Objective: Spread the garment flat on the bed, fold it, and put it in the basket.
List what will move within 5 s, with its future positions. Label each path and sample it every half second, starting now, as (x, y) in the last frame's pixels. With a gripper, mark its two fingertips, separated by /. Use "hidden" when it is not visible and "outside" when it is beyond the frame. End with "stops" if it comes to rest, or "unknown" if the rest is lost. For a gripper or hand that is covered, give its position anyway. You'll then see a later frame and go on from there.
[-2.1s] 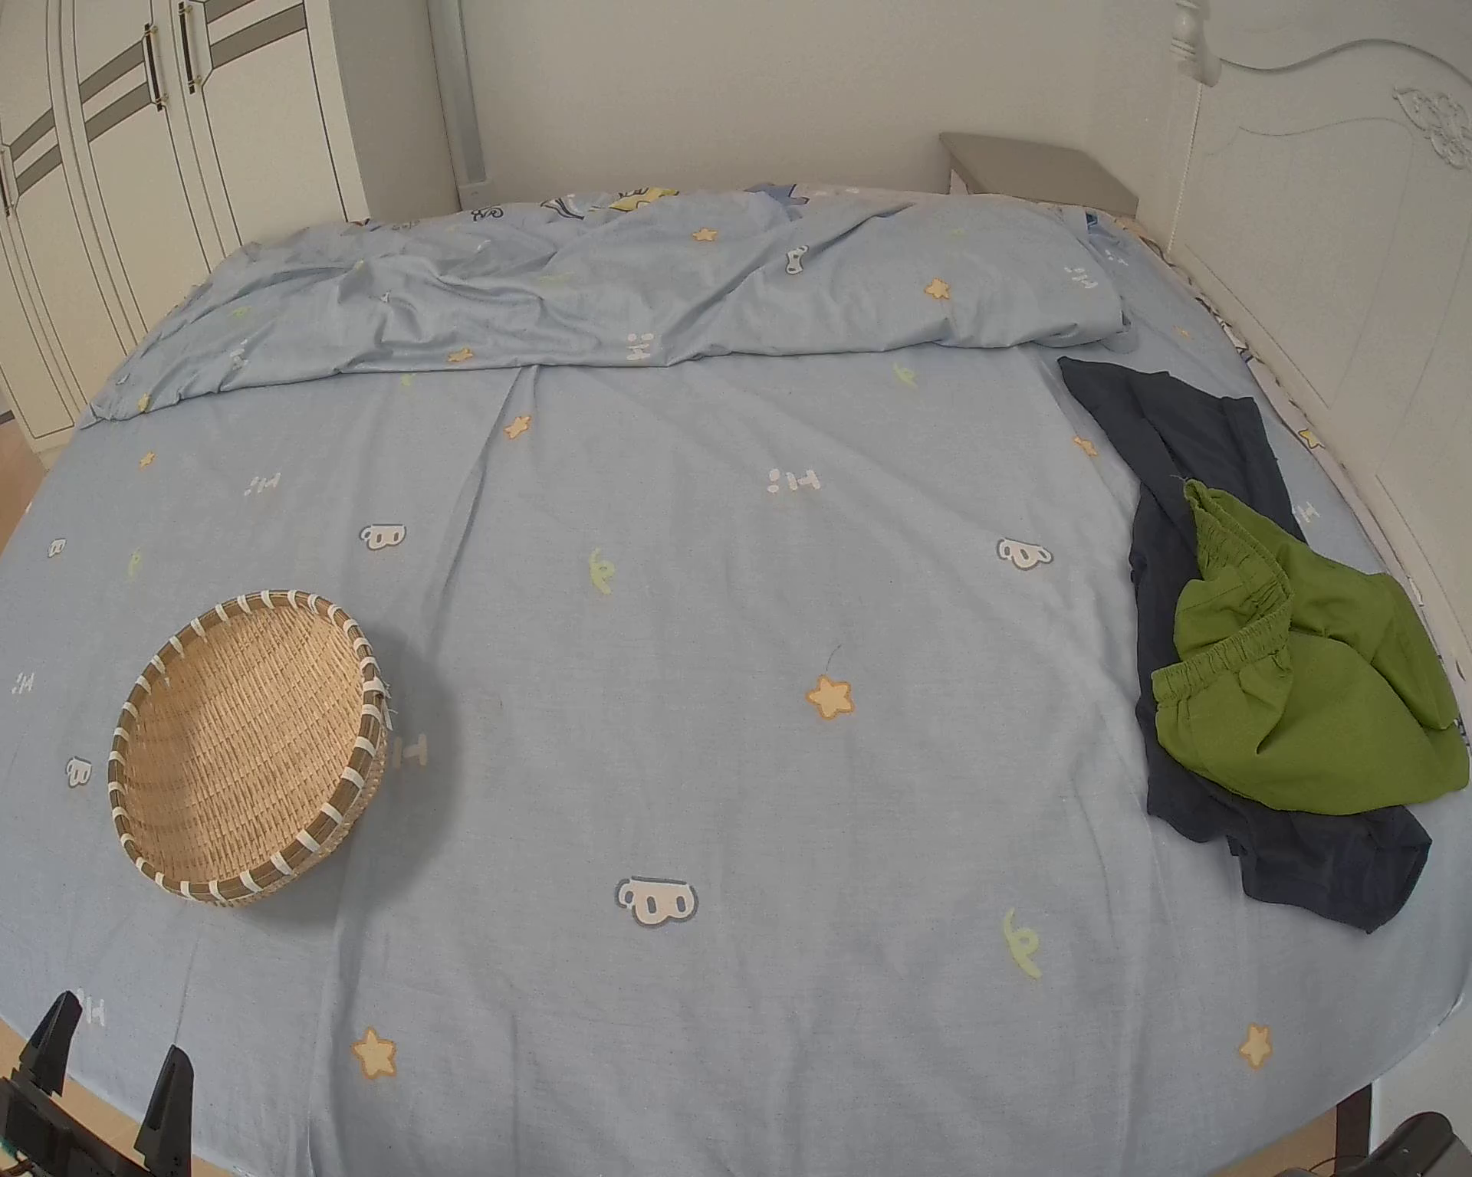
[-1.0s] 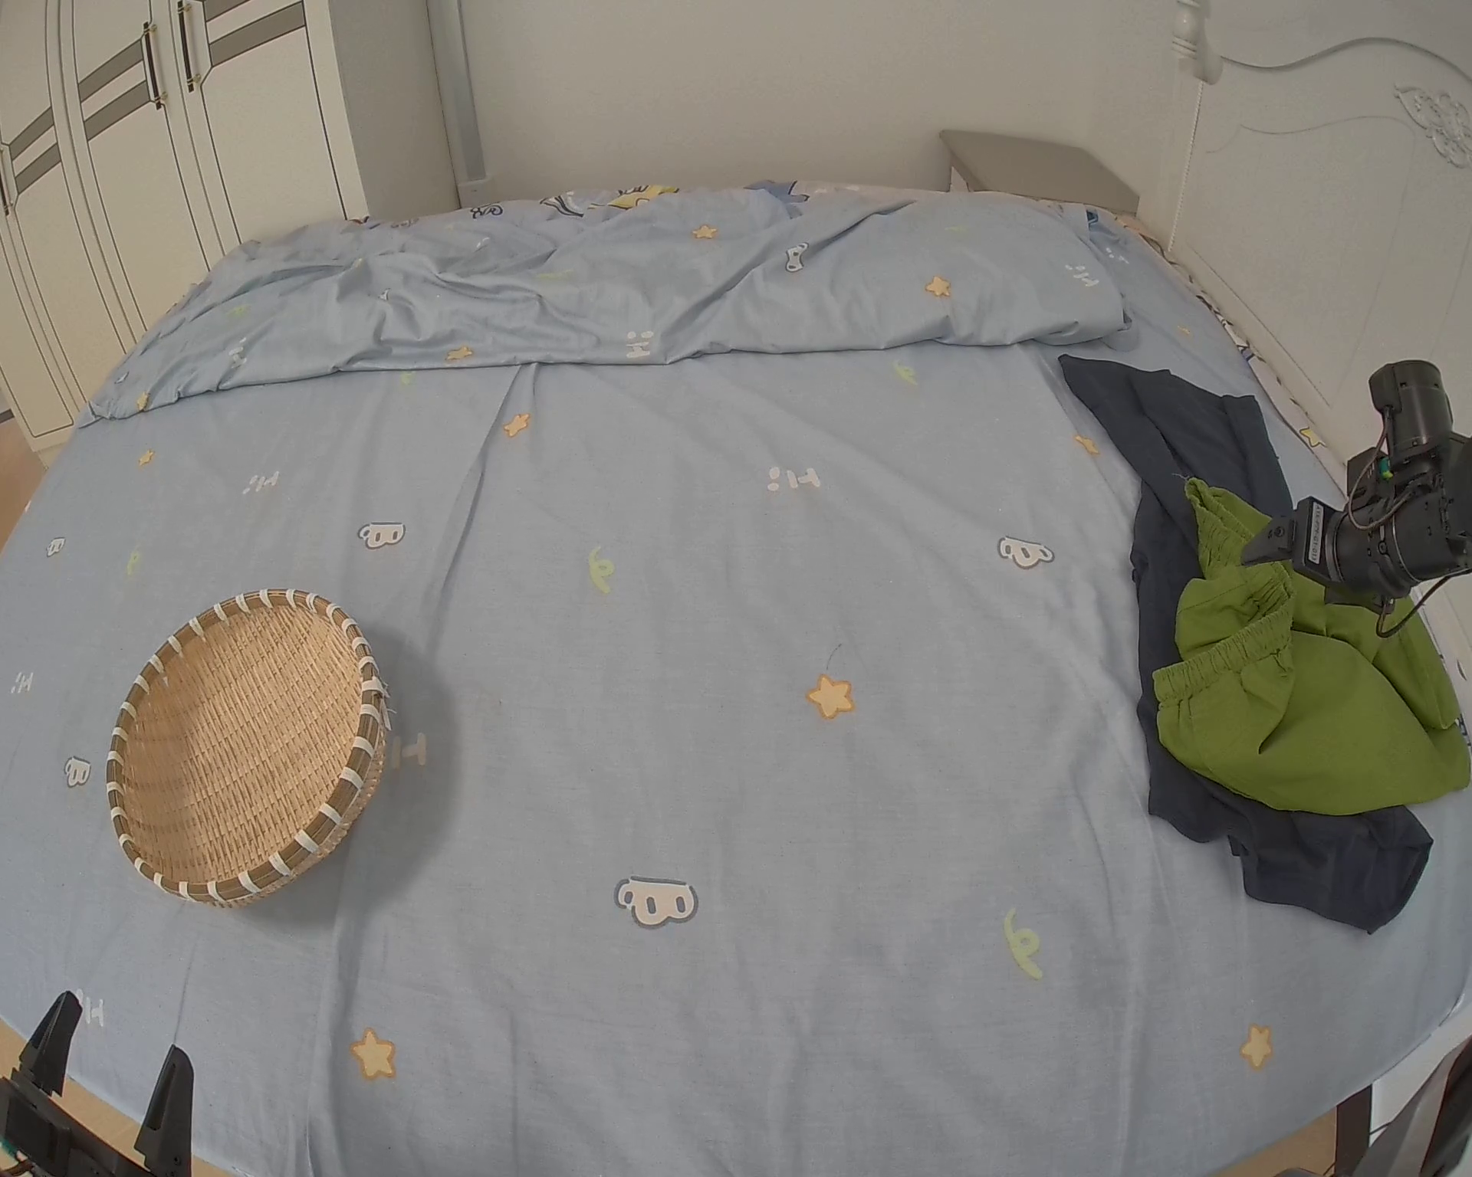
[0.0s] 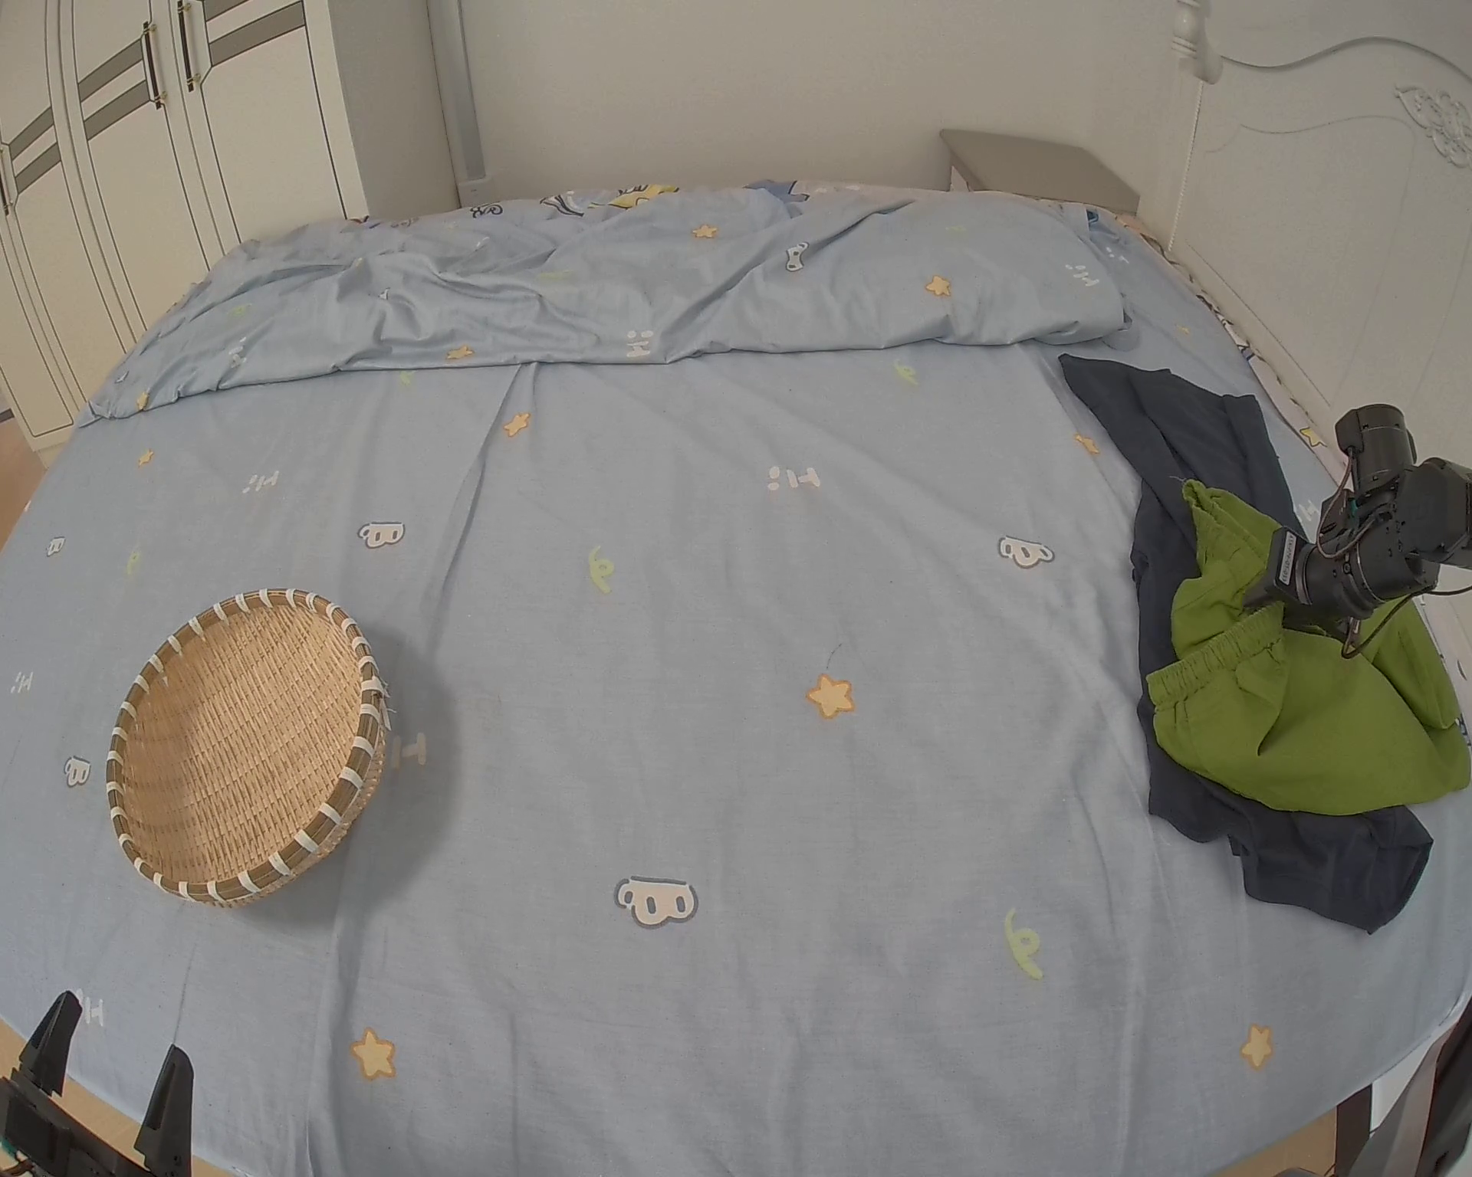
green shorts: (1299, 664) (1302, 662) (1293, 657) (1187, 671) (961, 754) (907, 802) (886, 821) stops
robot's left gripper: (68, 988)/(171, 1044) (68, 988)/(171, 1044) (68, 988)/(171, 1044) (68, 988)/(171, 1044) (68, 988)/(171, 1045) (69, 988)/(171, 1045) (71, 989)/(173, 1047) (28, 881)/(86, 971) (307, 868)/(368, 946) (457, 925)/(517, 998) (531, 928)/(590, 1003)
robot's right gripper: (1242, 605)/(1269, 621) (1240, 605)/(1248, 610) (1165, 550)/(1175, 554) (1017, 537)/(1030, 540) (704, 564)/(726, 565) (545, 649)/(683, 642) (554, 732)/(726, 713) (793, 638)/(927, 660) (1019, 684)/(1092, 707) (1097, 674)/(1152, 695) (1101, 674)/(1156, 694)

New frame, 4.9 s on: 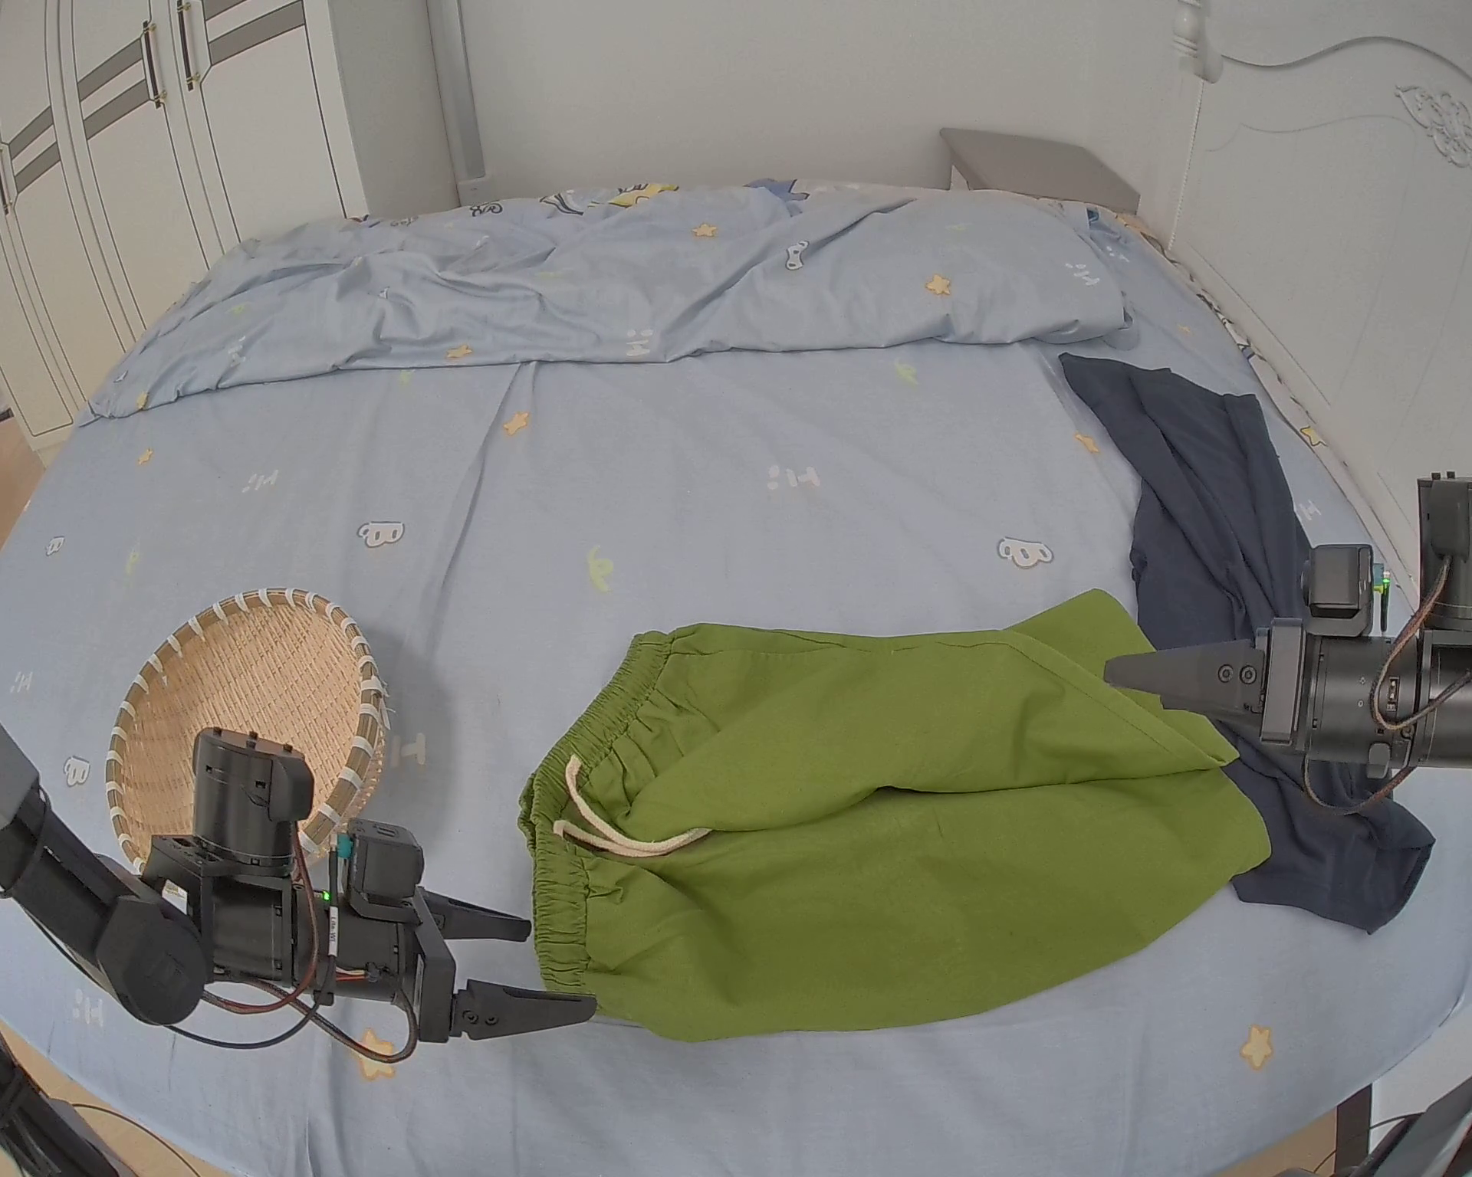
green shorts: (886, 821) (886, 822) (878, 826) (834, 844) (781, 872) (777, 873) (775, 869) (774, 870) (773, 871) (777, 883) (775, 938)
robot's left gripper: (522, 919)/(581, 995) (557, 966)/(601, 1021) (577, 998)/(584, 1002) (447, 1010)/(452, 1008) (367, 1010)/(371, 1009) (370, 1004)/(374, 1003) (367, 974)/(371, 974) (368, 968)/(372, 967) (369, 968)/(372, 967) (361, 985)/(364, 982) (349, 1052)/(353, 1050)
robot's right gripper: (1101, 675)/(1156, 695) (1102, 673)/(1157, 693) (1105, 669)/(1159, 691) (1094, 706)/(1153, 728) (1131, 858)/(1194, 864) (1132, 988)/(1186, 979) (1090, 1007)/(1143, 1001) (1068, 1004)/(1115, 1002) (1085, 1010)/(1090, 1010) (1125, 1024)/(1129, 1025) (1145, 1073)/(1149, 1073)

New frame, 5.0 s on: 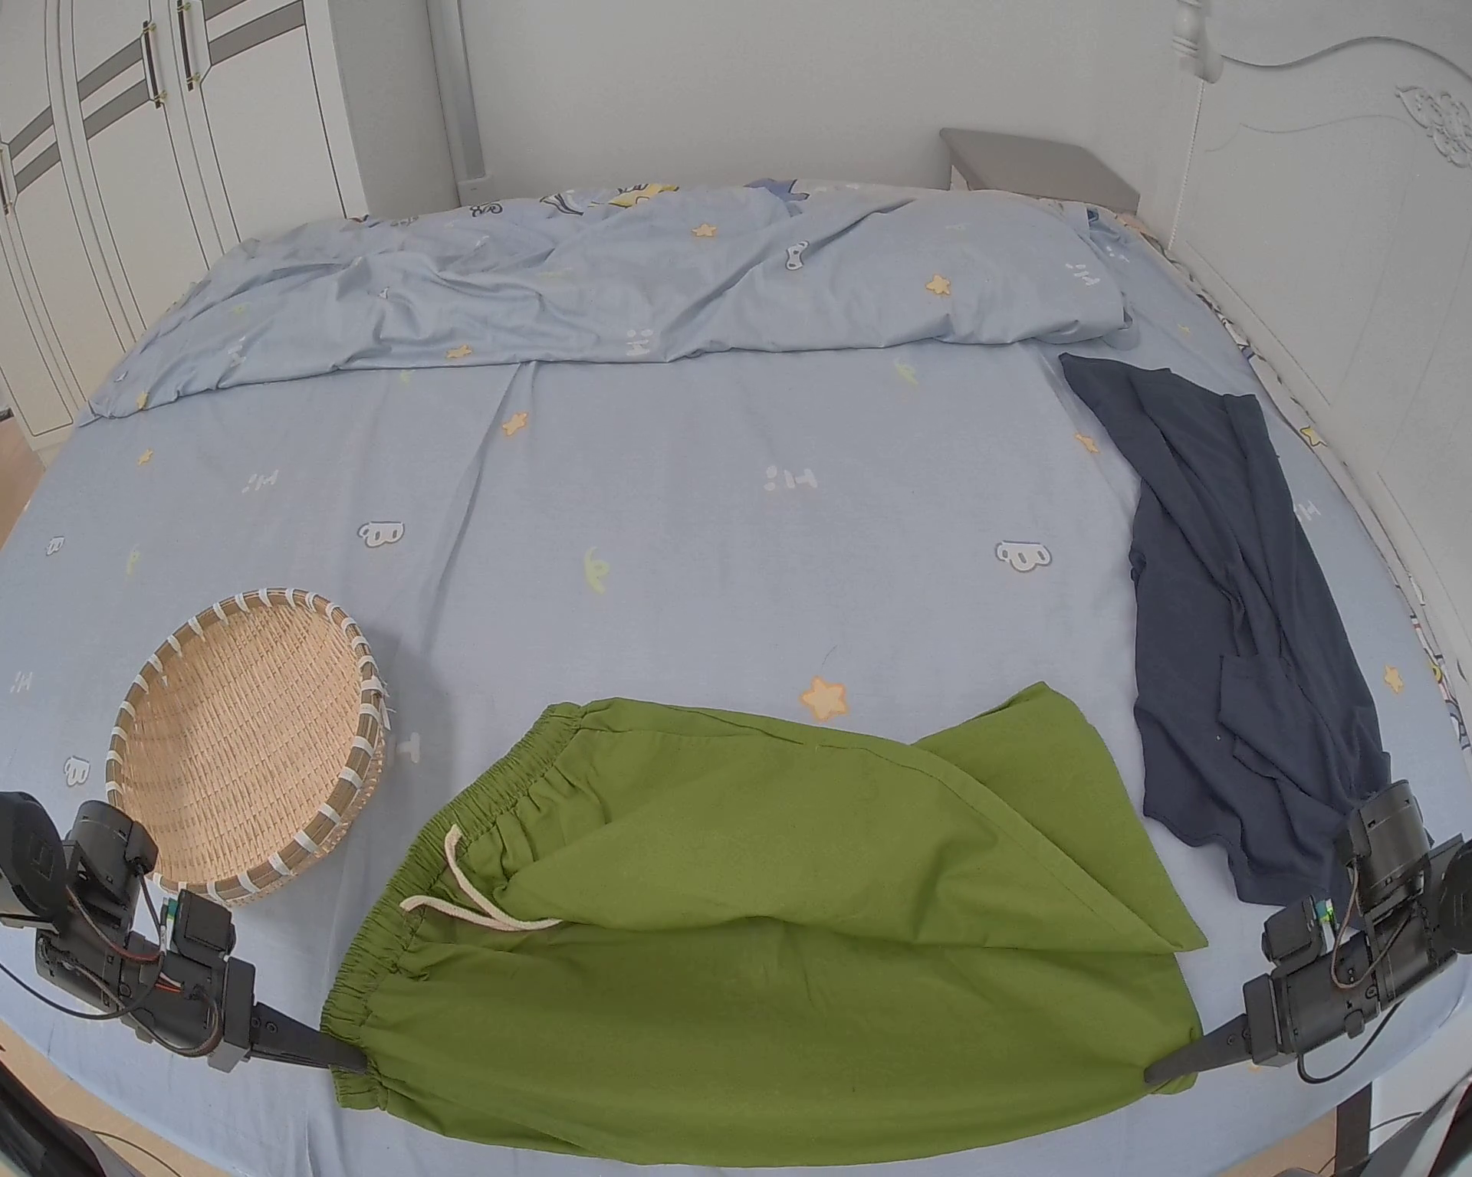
round wicker basket: (248, 745) (248, 745) (248, 745) (248, 745) (248, 745) (248, 745) (244, 742) (219, 729) stops
robot's left gripper: (349, 1052)/(353, 1050) (356, 1094)/(361, 1093) (344, 1096)/(378, 1090) (295, 1048)/(341, 1029) (307, 838)/(362, 808) (431, 695)/(529, 657) (417, 722)/(522, 698) (359, 715)/(461, 694) (432, 715)/(526, 676) (465, 757)/(537, 708) (499, 767)/(564, 724)
robot's right gripper: (1145, 1073)/(1149, 1073) (1141, 1107)/(1146, 1106) (1114, 1117)/(1163, 1111) (1140, 1071)/(1189, 1057) (1211, 865)/(1249, 842) (1181, 763)/(1217, 741) (1148, 781)/(1190, 760) stops

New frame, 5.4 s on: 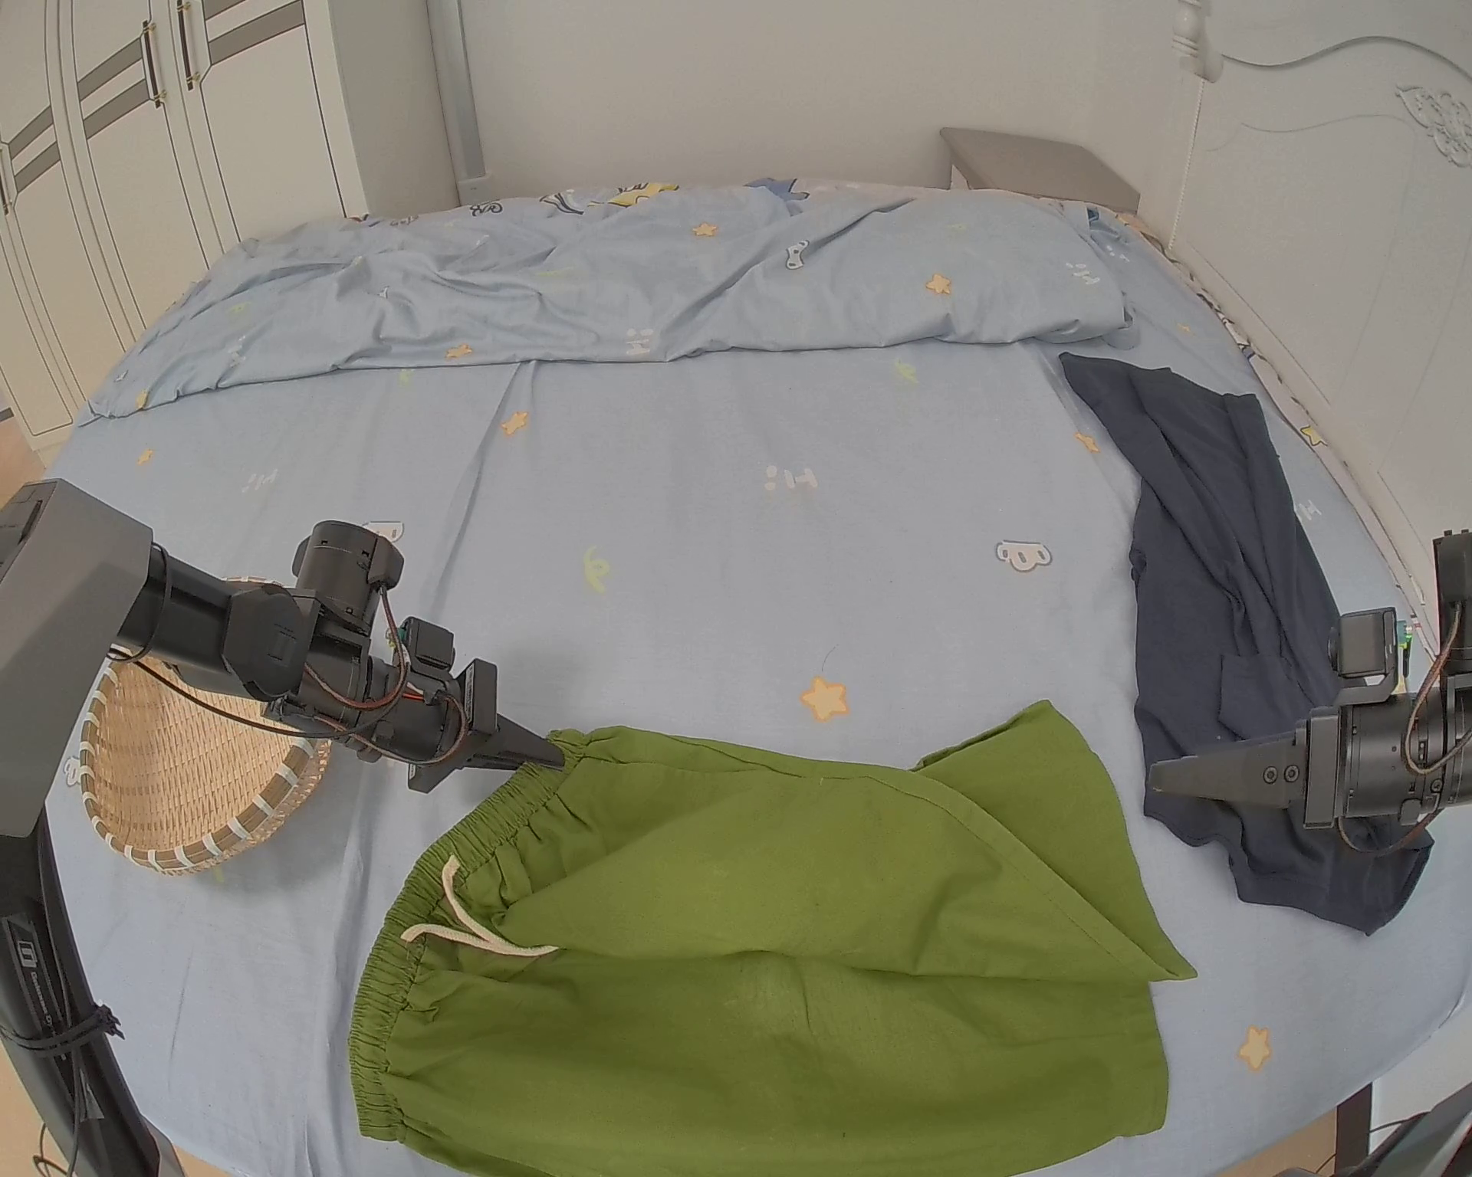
green shorts: (775, 959) (759, 936) (754, 931) (754, 931) (754, 931) (760, 923) (770, 910) (776, 893) (771, 865) (759, 839) (751, 831)
robot's left gripper: (547, 755)/(553, 750) (441, 688)/(446, 682) (427, 676)/(431, 671) (431, 677)/(435, 672) (429, 676)/(434, 671) (426, 674)/(431, 668) (416, 661)/(420, 656) (409, 649)/(413, 644) (400, 617)/(404, 613) (392, 599)/(397, 595) (389, 581)/(394, 578)
robot's right gripper: (1148, 778)/(1191, 759) (1152, 773)/(1194, 755) (1150, 802)/(1199, 801) (1094, 845)/(1146, 832) (1110, 855)/(1116, 854) (1133, 824)/(1136, 823) (1189, 802)/(1192, 799) (1225, 778)/(1226, 773) (1179, 681)/(1181, 680) (1137, 535)/(1140, 536) (1072, 524)/(1076, 525)

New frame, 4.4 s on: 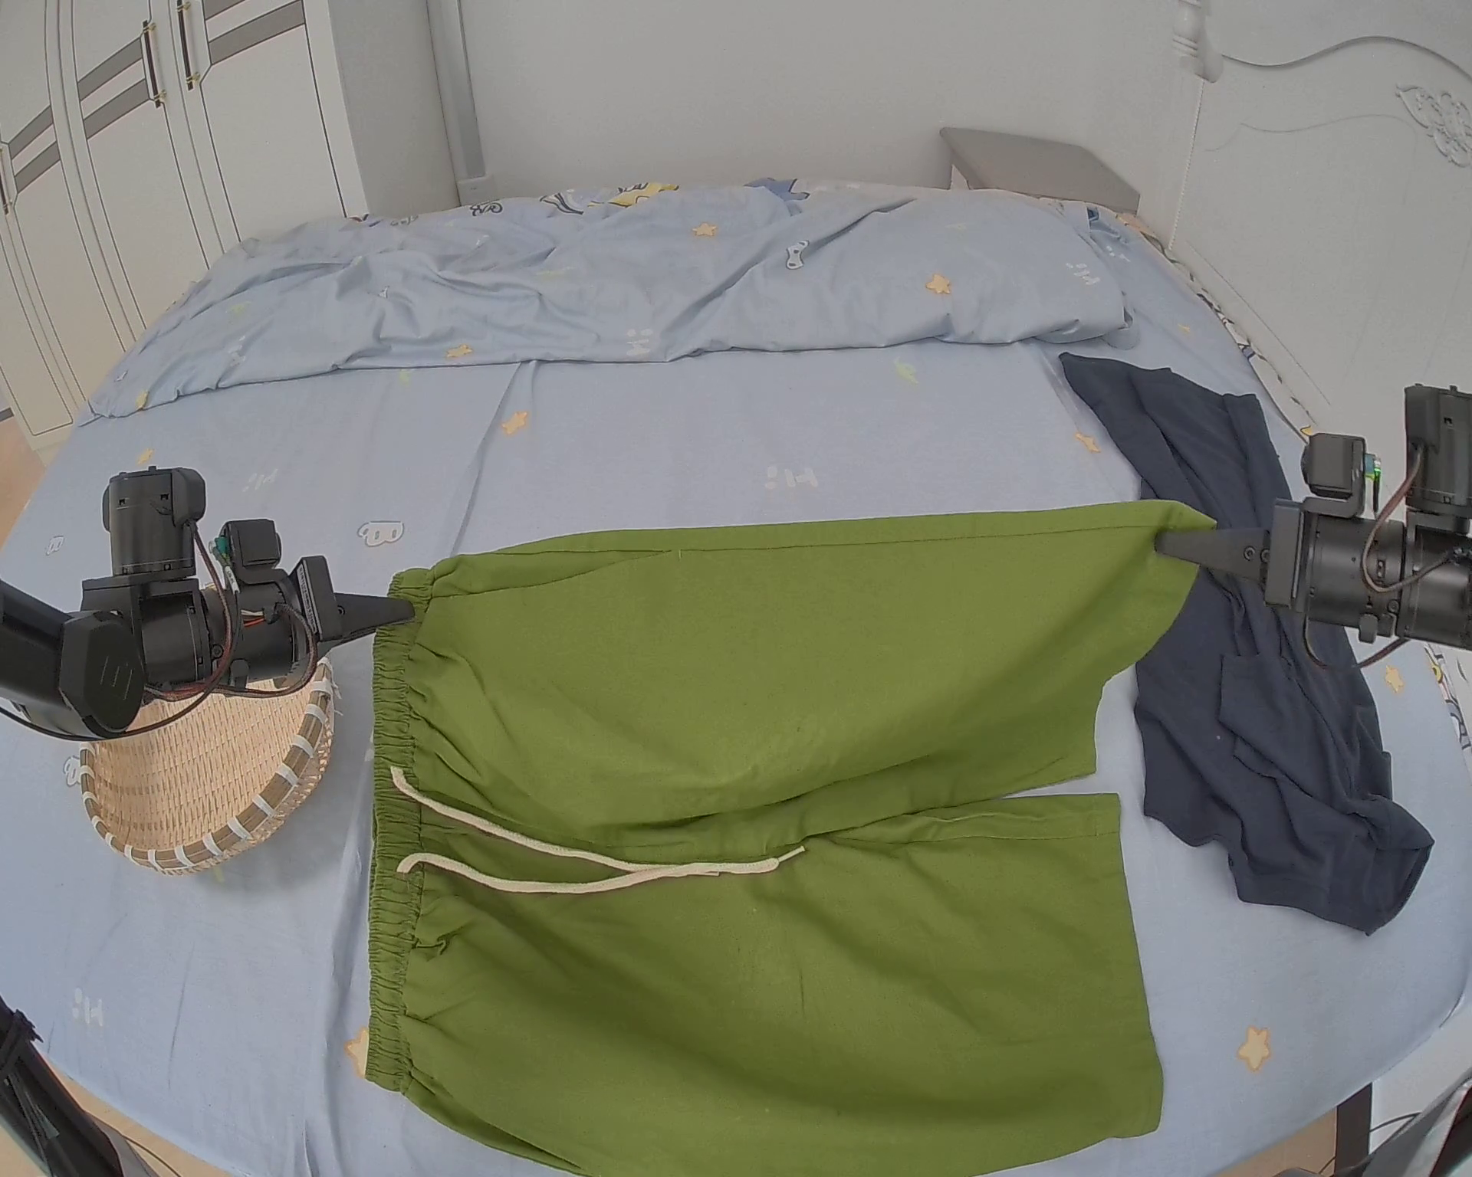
green shorts: (761, 841) (752, 832) (747, 826) (744, 823) (739, 819) (741, 823) (741, 837) stops
robot's left gripper: (395, 606)/(400, 602) (388, 580)/(393, 577) (386, 571)/(391, 567) (394, 577)/(399, 574) (391, 572)/(396, 569) (374, 580)/(399, 564) (367, 572)/(429, 534) (349, 662)/(409, 611) (369, 1007)/(407, 973) (359, 1040)/(407, 1022) (361, 1008)/(407, 982)
robot's right gripper: (1151, 544)/(1155, 545) (1082, 528)/(1086, 529) (1044, 519)/(1049, 519) (1026, 516)/(1031, 516) (1002, 504)/(1007, 504) (990, 509)/(1007, 511) (974, 494)/(1042, 508) (1044, 566)/(1113, 594) (1137, 698)/(1197, 730) (1169, 717)/(1220, 744) (1172, 715)/(1222, 743)

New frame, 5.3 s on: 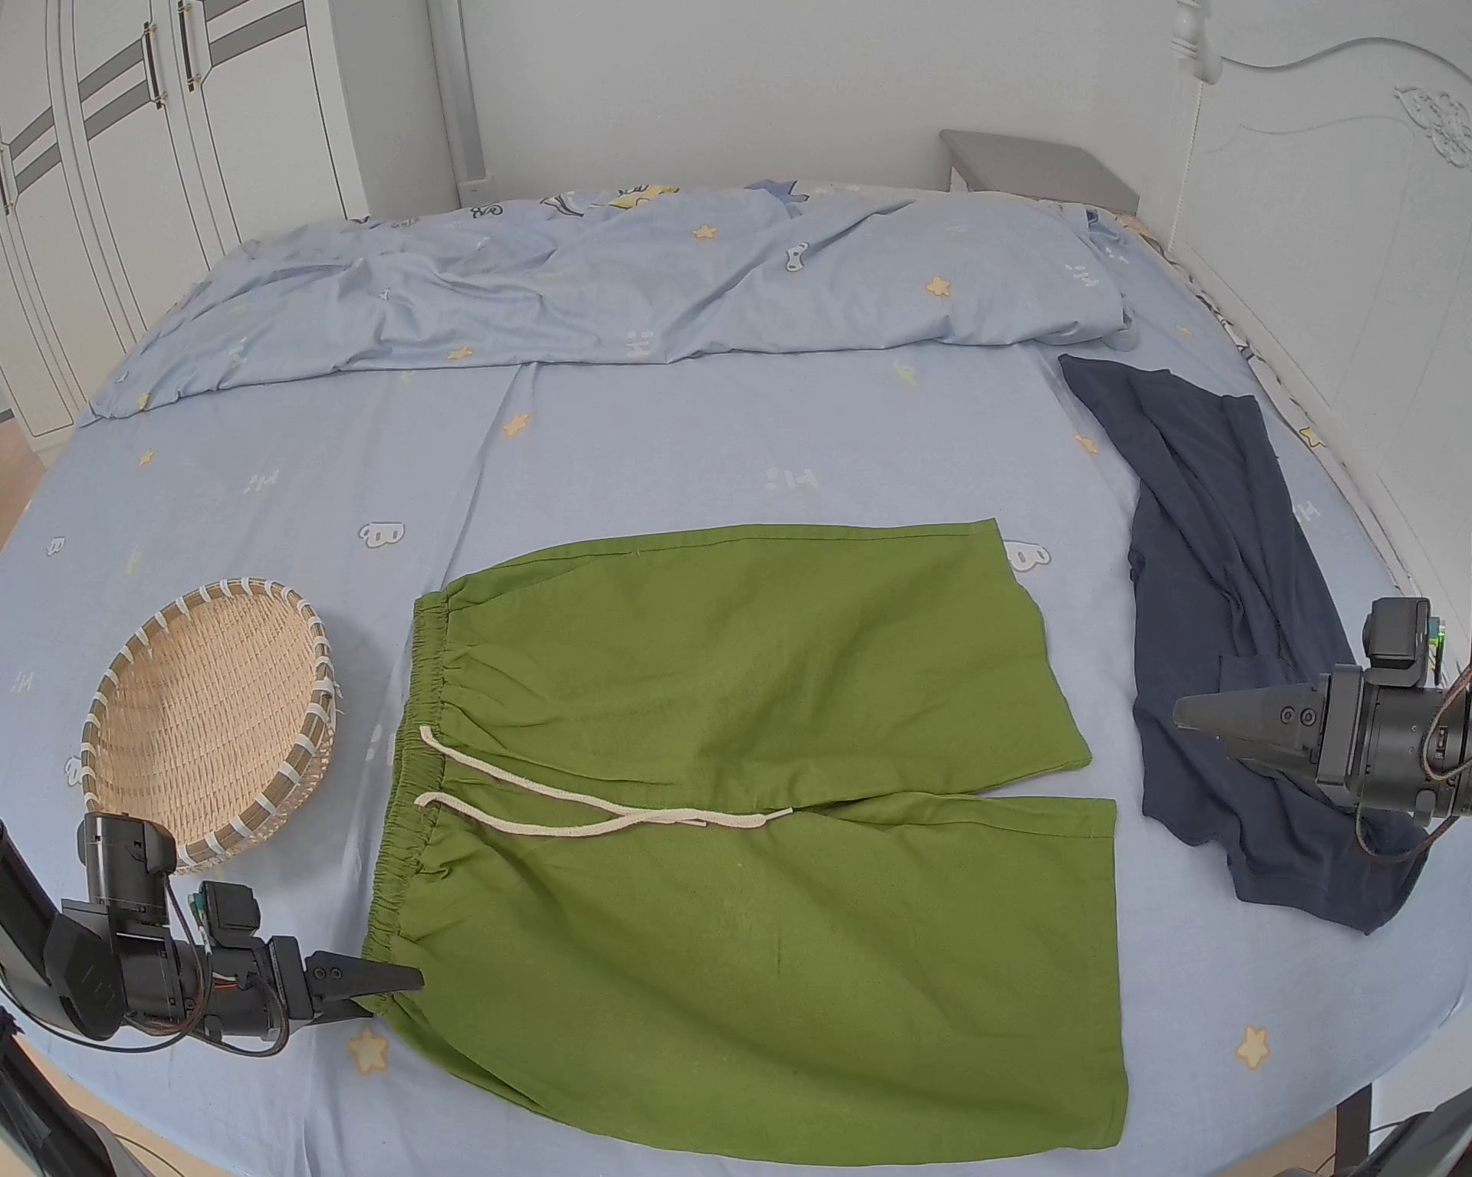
green shorts: (741, 837) (743, 837) (741, 842) (740, 847) (738, 851) (739, 851) (740, 852) (742, 856) (745, 863) (745, 793) (743, 705)
robot's left gripper: (364, 997)/(410, 971) (390, 989)/(394, 987) (371, 1040)/(377, 1039) (366, 1040)/(371, 1038) (368, 1039)/(373, 1038) (368, 1039)/(373, 1038) (367, 1038)/(372, 1037) (365, 1042)/(370, 1041) (355, 1050)/(360, 1048) (296, 913)/(301, 906) (278, 678)/(283, 667)
robot's right gripper: (1172, 716)/(1222, 744) (1169, 722)/(1219, 748) (1147, 906)/(1205, 907) (1113, 1116)/(1163, 1091) (1072, 1135)/(1126, 1105) (1044, 1151)/(1098, 1115) (1036, 1153)/(1073, 1128) (1086, 1155)/(1091, 1152) (1104, 1152)/(1108, 1148) (1137, 949)/(1141, 947) (1123, 600)/(1127, 604)

